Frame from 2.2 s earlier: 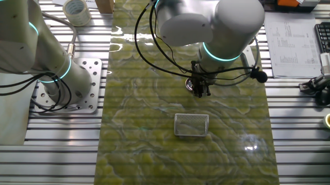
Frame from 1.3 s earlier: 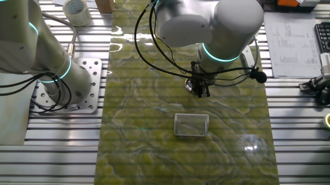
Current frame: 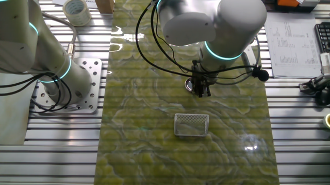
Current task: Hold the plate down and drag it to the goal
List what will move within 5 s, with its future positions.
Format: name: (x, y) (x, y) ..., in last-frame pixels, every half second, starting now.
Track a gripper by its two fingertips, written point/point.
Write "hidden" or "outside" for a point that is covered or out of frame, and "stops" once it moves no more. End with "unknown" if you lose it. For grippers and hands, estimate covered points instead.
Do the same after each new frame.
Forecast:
small round metal plate: (193, 85) (193, 87) (192, 90) (191, 93) (189, 97) (188, 101) (188, 102) (188, 103) stops
gripper: (195, 92)/(195, 92) (195, 94)/(195, 94) (194, 97)/(194, 97) (193, 99)/(193, 100) (192, 103)/(192, 103) (190, 107)/(190, 108) (190, 108)/(190, 108) stops

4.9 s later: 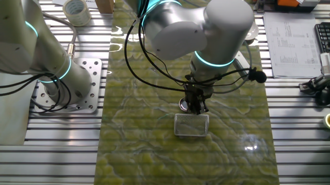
gripper: (190, 111)/(190, 111) (190, 109)/(192, 112) (193, 104)/(196, 109) (196, 99)/(197, 101) (197, 97)/(198, 99) (197, 97)/(198, 99) (197, 97)/(198, 99) (197, 97)/(198, 99) (193, 83)/(193, 83) stops

